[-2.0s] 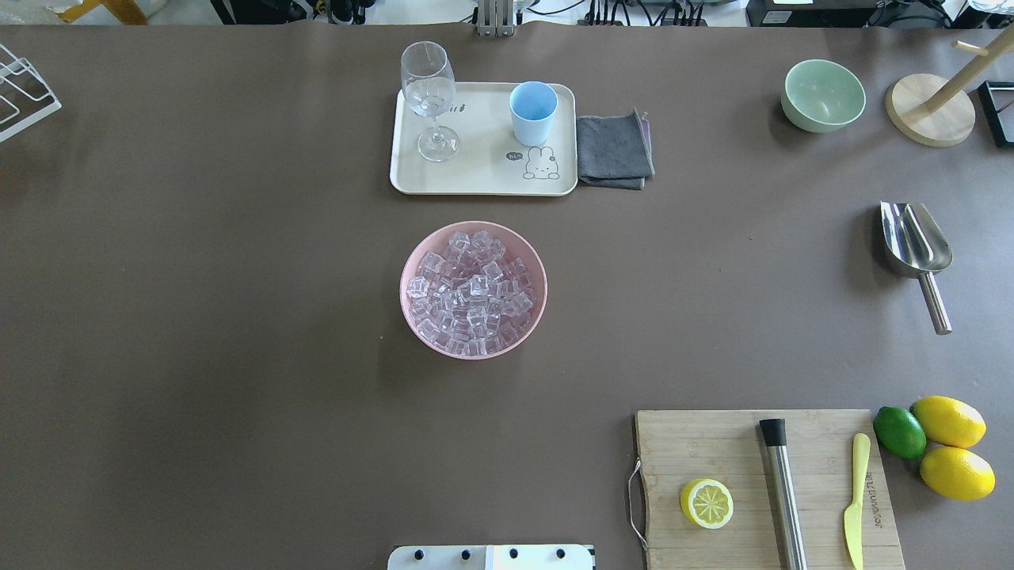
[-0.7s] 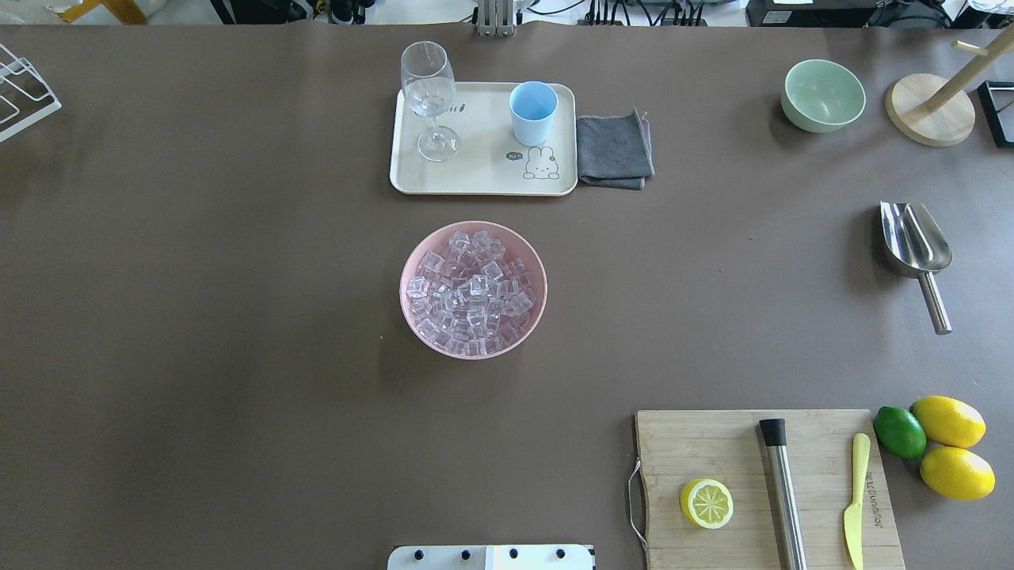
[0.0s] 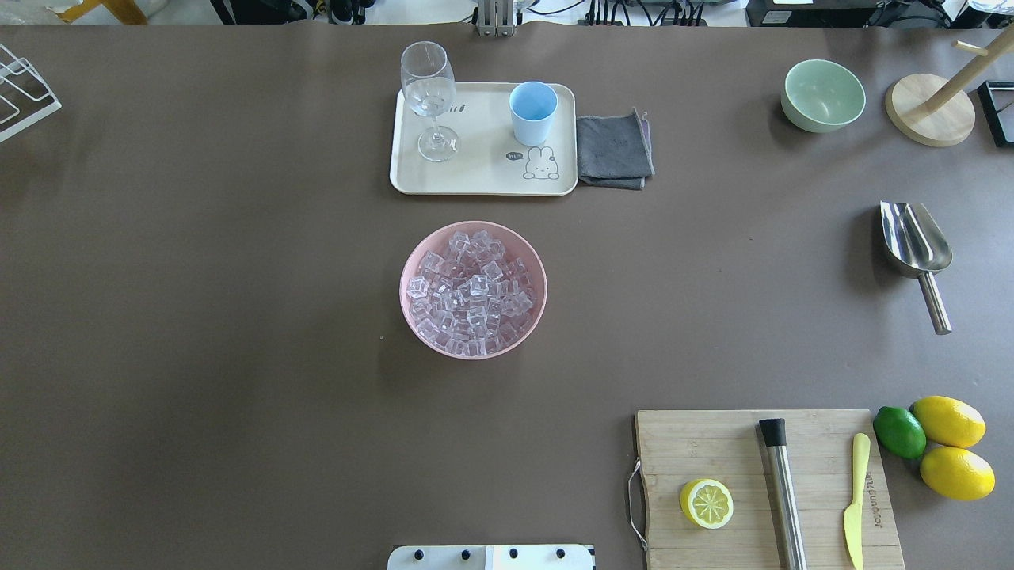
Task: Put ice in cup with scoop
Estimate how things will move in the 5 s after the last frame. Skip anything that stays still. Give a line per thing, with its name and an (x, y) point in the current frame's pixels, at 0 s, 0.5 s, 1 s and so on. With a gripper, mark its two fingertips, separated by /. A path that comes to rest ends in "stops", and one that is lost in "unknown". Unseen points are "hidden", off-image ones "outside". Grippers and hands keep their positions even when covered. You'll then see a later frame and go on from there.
metal ice scoop: (919, 253) (919, 253) (919, 253) (919, 253) (919, 253) (919, 253) (922, 257) (917, 260) (892, 244) (862, 219) (819, 199)
robot's left gripper: outside outside (7, 168)/(29, 211) (168, 216)/(171, 269) (270, 243)/(266, 299) (290, 244)/(286, 300) (341, 258)/(334, 316) (377, 273)/(370, 330) (385, 276)/(383, 332) (405, 278)/(405, 333) (406, 278)/(407, 333)
robot's right gripper: outside (976, 234)/outside (934, 250)/(994, 271) (907, 282)/(967, 298) (910, 299)/(968, 311) (898, 308)/(954, 319) (914, 325)/(941, 328) (926, 339)/(940, 339) (937, 322)/(950, 318) (934, 291)/(944, 282) (905, 256)/(913, 243)

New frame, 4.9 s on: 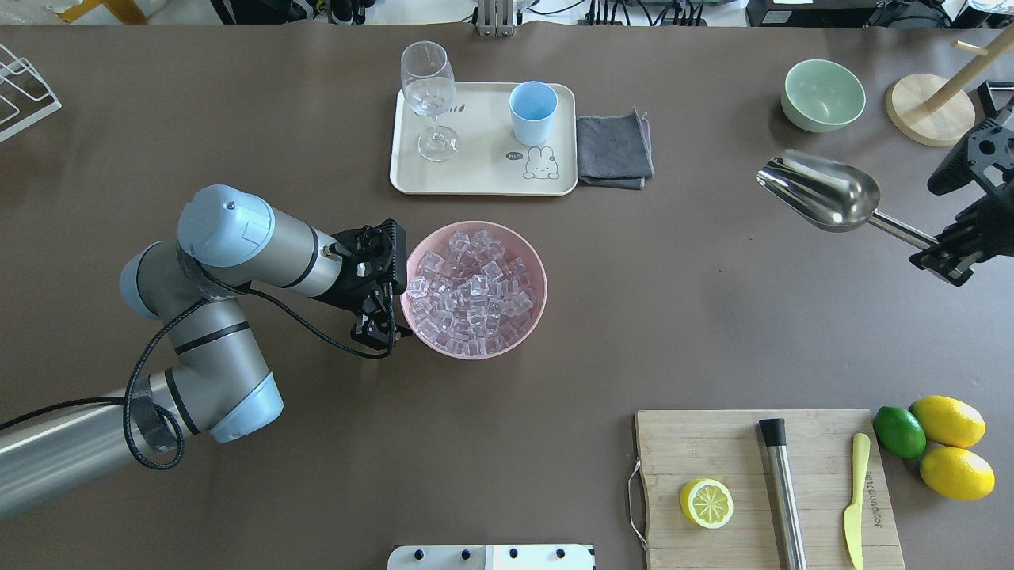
metal ice scoop: (838, 199) (756, 197) (673, 195) (635, 223) (608, 232) (560, 236) hidden hidden hidden hidden hidden
robot's right gripper: (916, 265)/(925, 253) (831, 231)/(837, 217) (768, 227)/(771, 211) (735, 240)/(737, 223) (711, 245)/(712, 228) (657, 243)/(659, 226) (625, 244)/(627, 227) (656, 248)/(657, 230) (638, 258)/(640, 241) (609, 272)/(611, 255) (582, 274)/(584, 258)

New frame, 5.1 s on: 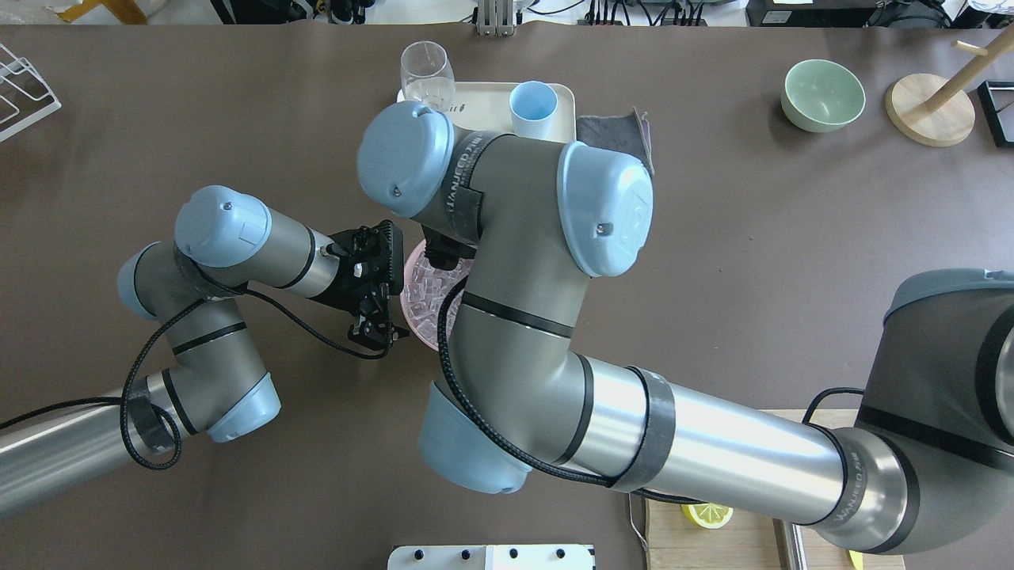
metal ice scoop: hidden (513, 280) (501, 272) (498, 264) (497, 262) (495, 264) (507, 265) (524, 266) (560, 243) (631, 177) (679, 116)
pink bowl of ice: (472, 290) (471, 285) (463, 281) (463, 279) (468, 275) (471, 274) (468, 277) (462, 281) (456, 283) (451, 280) (447, 279)
clear ice cubes: hidden (459, 277) (447, 270) (443, 264) (447, 260) (464, 263) (482, 263) (500, 262) (537, 238) (610, 169) (658, 106)
single clear ice cube: hidden (423, 258) (415, 250) (411, 243) (410, 239) (403, 220) stops
robot's left gripper: (404, 279)/(404, 334) (403, 279)/(404, 335) (403, 279)/(403, 334) (403, 278)/(403, 333) (403, 278)/(403, 333) (402, 277)/(403, 332) (402, 276)/(403, 331) (401, 276)/(402, 332) (398, 274)/(398, 329) (366, 268)/(366, 322) (321, 262)/(320, 318)
robot's right gripper: (583, 275)/(585, 259) (592, 279)/(593, 263) (583, 277)/(584, 261) (581, 280)/(582, 265) (585, 283)/(586, 269) (581, 289)/(584, 275) (572, 312)/(575, 299) (594, 321)/(595, 307) (651, 300)/(654, 287) (725, 251)/(731, 239) (756, 196)/(765, 186)

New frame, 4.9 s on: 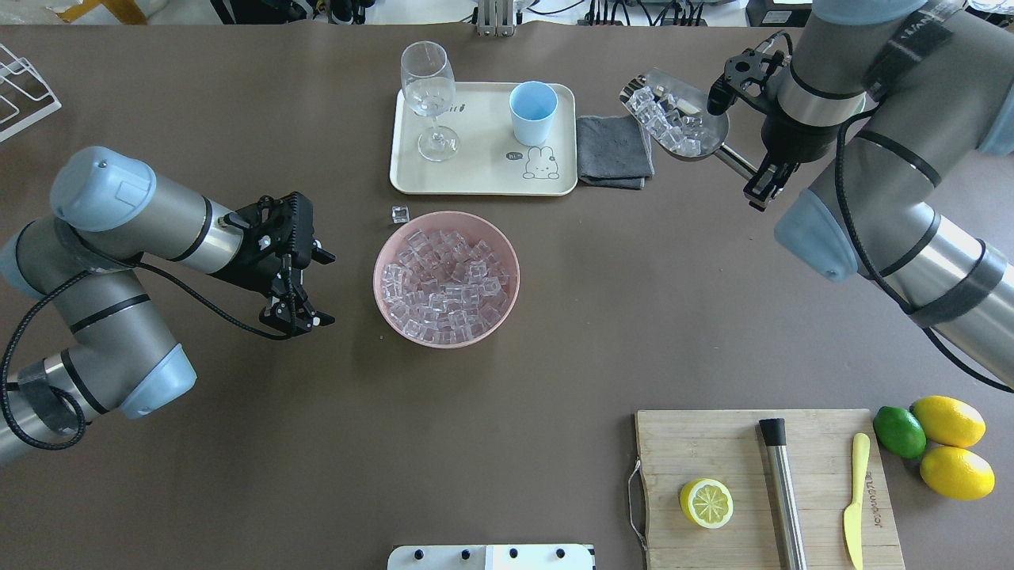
metal ice scoop: (686, 127) (655, 80) (634, 66) (620, 81) (600, 92) hidden hidden hidden hidden hidden hidden
clear ice cubes: (665, 117) (634, 69) (612, 59) (597, 76) (578, 87) hidden hidden hidden hidden hidden hidden
robot's left gripper: (333, 265)/(331, 321) (294, 240)/(299, 297) (229, 218)/(246, 268) (175, 214)/(209, 251) outside outside outside outside outside outside outside
robot's right gripper: (754, 211)/(763, 201) (728, 153)/(736, 144) (708, 138)/(716, 128) (703, 150)/(710, 140) (697, 154)/(704, 143) (695, 144)/(701, 132) (689, 135)/(695, 124) (690, 138)/(696, 126) (696, 132)/(702, 120) (701, 126)/(706, 114) (702, 126)/(707, 114)

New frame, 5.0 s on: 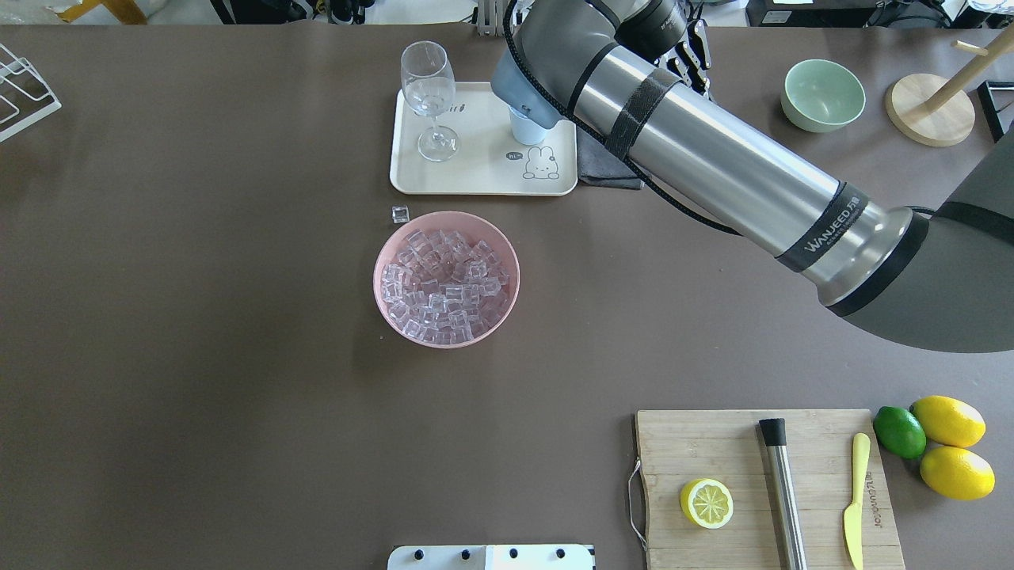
metal ice scoop: hidden hidden (711, 82) (863, 123) (948, 167) (969, 211) (952, 236) (942, 242) stops
robot's right gripper: (702, 126)/(708, 114) (703, 121)/(708, 109) (798, 121)/(804, 108) (935, 215)/(951, 206) (964, 292)/(980, 291) (964, 317)/(979, 317) (972, 311)/(1007, 314) outside outside outside outside

